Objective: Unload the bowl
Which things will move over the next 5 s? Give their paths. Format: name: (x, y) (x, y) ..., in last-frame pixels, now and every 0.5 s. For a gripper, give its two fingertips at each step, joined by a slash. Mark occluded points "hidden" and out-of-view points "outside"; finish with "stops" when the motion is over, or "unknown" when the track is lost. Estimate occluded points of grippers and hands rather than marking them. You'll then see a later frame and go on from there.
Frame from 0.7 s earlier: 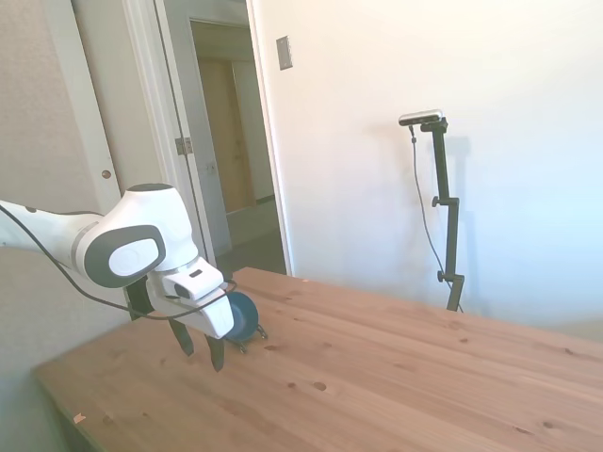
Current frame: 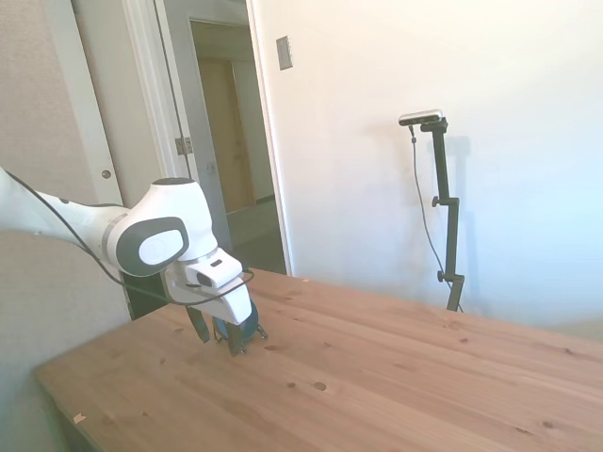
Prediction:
blue bowl: (236, 317) (236, 317) (236, 317) (236, 317) (236, 317) (236, 317) (236, 317) (236, 317) (237, 315) (237, 320) (237, 345)
gripper: (233, 353)/(207, 340) (245, 333)/(216, 323) (244, 323)/(213, 314) (230, 314)/(198, 307) (230, 318)/(199, 310) (230, 317)/(198, 310) (225, 318)/(206, 313) (218, 316)/(212, 315) (217, 311)/(217, 311) (216, 298)/(216, 298) (193, 317)/(193, 317)

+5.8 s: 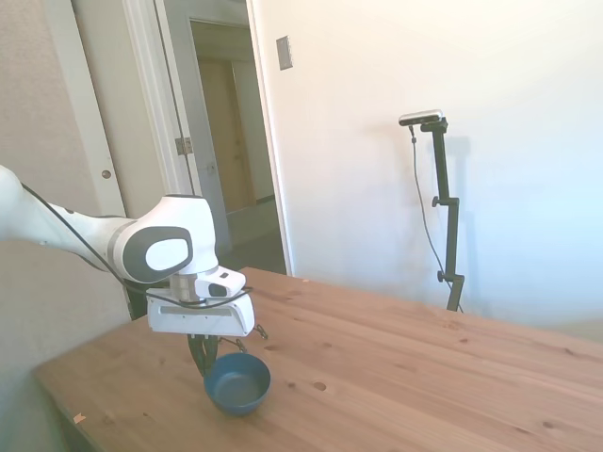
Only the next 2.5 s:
blue bowl: (237, 383) (258, 386) (268, 385) stops
gripper: (209, 374)/(209, 374) (230, 378)/(230, 378) (243, 376)/(243, 376) (248, 375)/(238, 375) (256, 368)/(233, 370) (242, 338)/(208, 340)

